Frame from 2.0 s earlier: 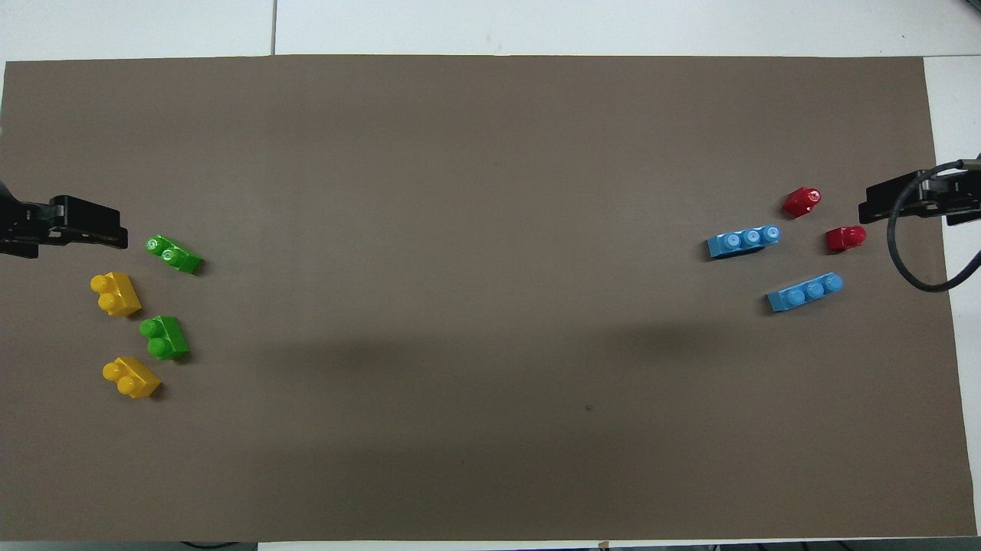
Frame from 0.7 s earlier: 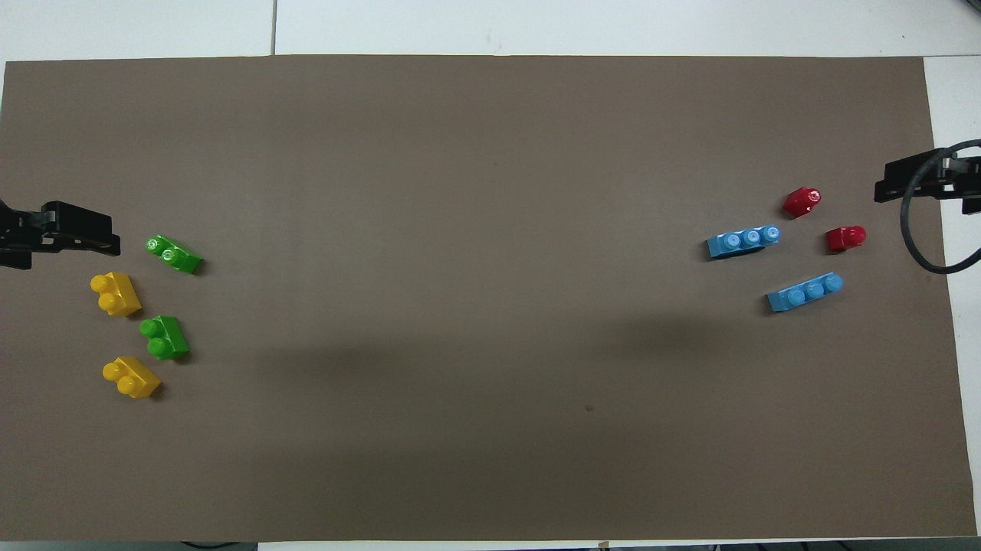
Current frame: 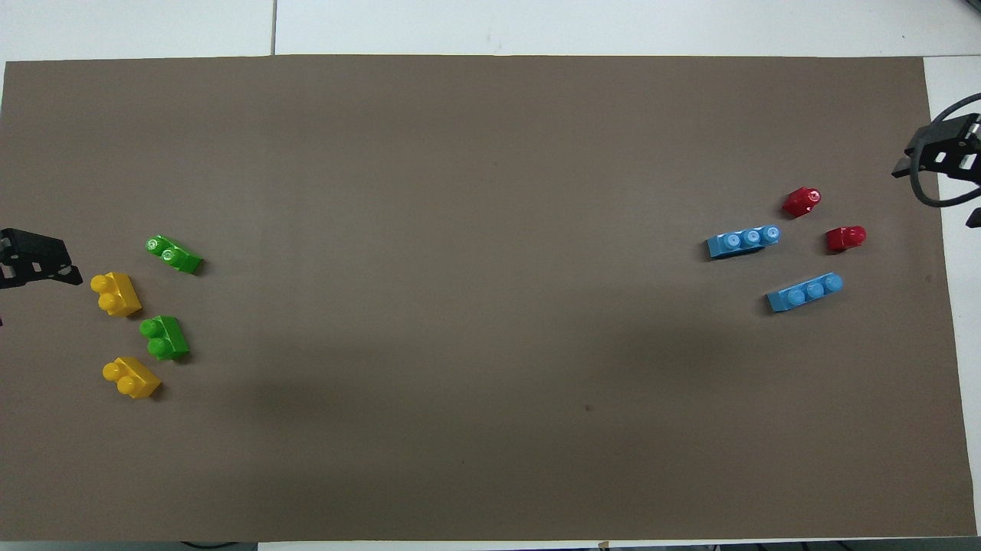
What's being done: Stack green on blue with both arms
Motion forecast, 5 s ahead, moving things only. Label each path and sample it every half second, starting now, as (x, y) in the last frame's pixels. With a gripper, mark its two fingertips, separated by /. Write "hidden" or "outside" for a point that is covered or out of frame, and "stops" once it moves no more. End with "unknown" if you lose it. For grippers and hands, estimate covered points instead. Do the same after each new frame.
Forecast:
long blue brick: (743, 242) (743, 242) (743, 242) (743, 242) (743, 242) (743, 242) (743, 242) (743, 242) (743, 240) (742, 238) (738, 211)
robot's left gripper: (46, 272)/outside (73, 274)/(20, 331) (106, 265)/(69, 322) (129, 250)/(98, 304) (138, 236)/(114, 290) (159, 216)/(137, 268) (161, 217)/(140, 267) (168, 223)/(148, 273) (168, 227)/(153, 267) (166, 237)/(159, 255) (168, 236)/(161, 254)
robot's right gripper: (940, 227)/(890, 163) (869, 238)/(846, 169) (822, 242)/(800, 182) (803, 247)/(778, 192) (787, 253)/(765, 201) (789, 265)/(769, 213) (780, 264)/(763, 213) (773, 266)/(758, 215) (769, 259)/(759, 224) (763, 245)/(758, 226) (758, 209)/(754, 189)

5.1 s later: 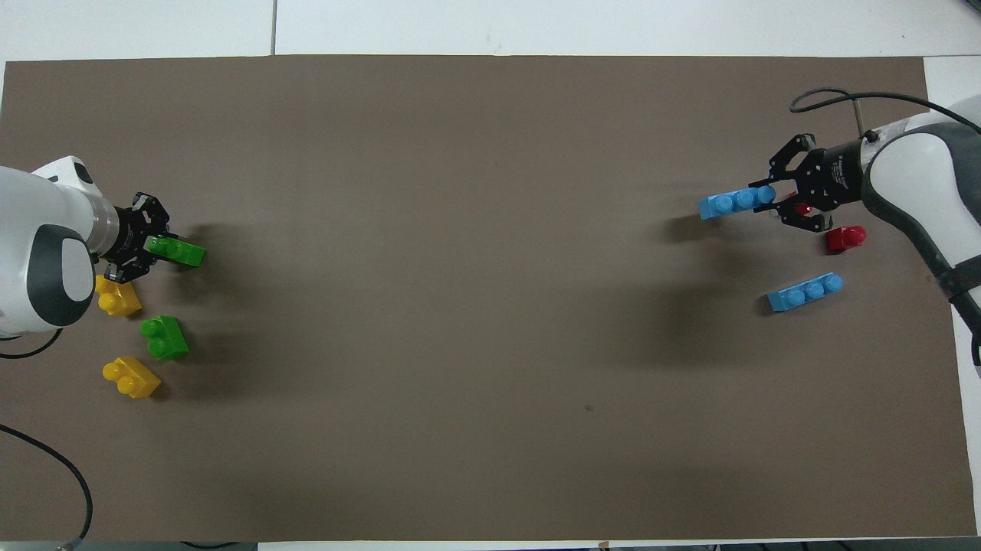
narrow green brick: (175, 251) (168, 233) (247, 234) (320, 239) (376, 248) (421, 260) (435, 260) (453, 260) (462, 263) stops
long blue brick: (737, 202) (654, 173) (546, 198) (493, 228) (475, 251) (482, 262) stops
robot's left gripper: (168, 234)/(161, 253) (158, 218)/(153, 240) (236, 221)/(235, 243) (296, 227)/(300, 250) (355, 241)/(361, 263) (402, 255)/(408, 276) (418, 255)/(423, 276) (437, 254)/(441, 274) (447, 258)/(451, 278) stops
robot's right gripper: (747, 200)/(743, 179) (672, 180)/(670, 158) (556, 200)/(556, 177) (496, 252)/(495, 231) (495, 261)/(496, 241) (501, 273)/(502, 253) stops

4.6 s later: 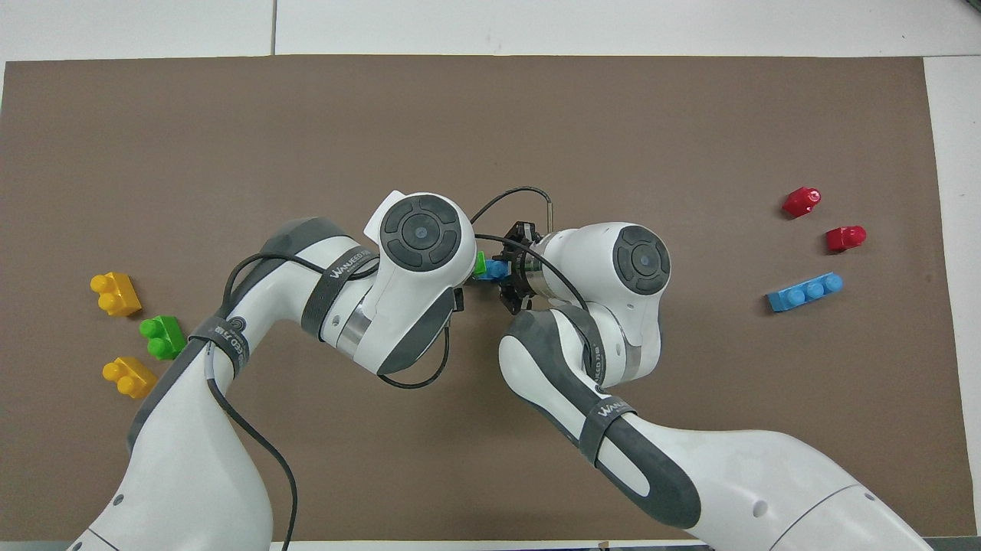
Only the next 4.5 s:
robot's left gripper: (447, 256)/(451, 276) (448, 255)/(452, 276) (444, 241)/(450, 295) (421, 225)/(426, 283) (373, 222)/(371, 287) (286, 201)/(267, 269) (181, 209)/(128, 266) (134, 247)/(55, 268) (120, 255)/(38, 266) (105, 252)/(23, 265)
robot's right gripper: (496, 278)/(497, 259) (496, 278)/(497, 259) (499, 277)/(500, 257) (502, 277)/(503, 253) (504, 273)/(508, 224) (576, 231)/(576, 172) (716, 211)/(686, 153) (843, 202)/(786, 164) (937, 217)/(854, 203) (972, 228)/(884, 215)

